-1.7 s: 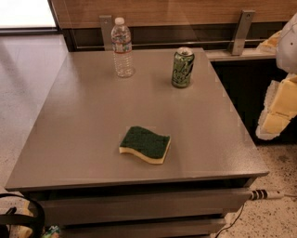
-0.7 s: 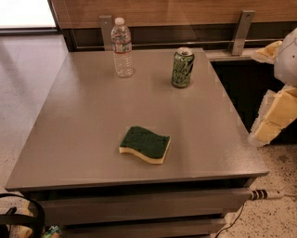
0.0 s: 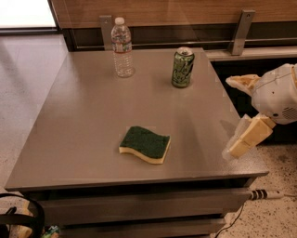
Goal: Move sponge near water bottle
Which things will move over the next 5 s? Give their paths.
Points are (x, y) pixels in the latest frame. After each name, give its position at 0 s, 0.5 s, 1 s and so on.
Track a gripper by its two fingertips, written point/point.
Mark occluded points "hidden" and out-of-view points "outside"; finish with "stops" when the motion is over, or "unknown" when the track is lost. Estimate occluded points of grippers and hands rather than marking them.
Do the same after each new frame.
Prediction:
robot gripper: (227, 80)/(226, 156) (219, 89)/(216, 159) (210, 97)/(207, 165) (202, 104)/(197, 171) (191, 109)/(183, 177) (180, 113)/(169, 181) (170, 119)/(159, 175) (161, 126)/(151, 169) (157, 129)/(148, 163) (155, 131)/(147, 158) (155, 131)/(147, 159)

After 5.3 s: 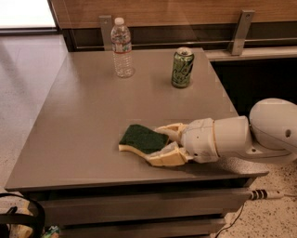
green and yellow sponge: (144, 142) (144, 142) (144, 142) (144, 130) (143, 117) (138, 102) (124, 82) (114, 79) (113, 78) (119, 79) (128, 83)
robot gripper: (155, 131)/(147, 159) (155, 131)/(147, 159) (155, 131)/(147, 159) (155, 118)/(146, 146) (156, 106)/(145, 133) (151, 91)/(139, 116) (138, 72)/(125, 93) (128, 70)/(114, 88) (126, 70)/(112, 86) (131, 73)/(117, 87) (140, 78)/(126, 90)

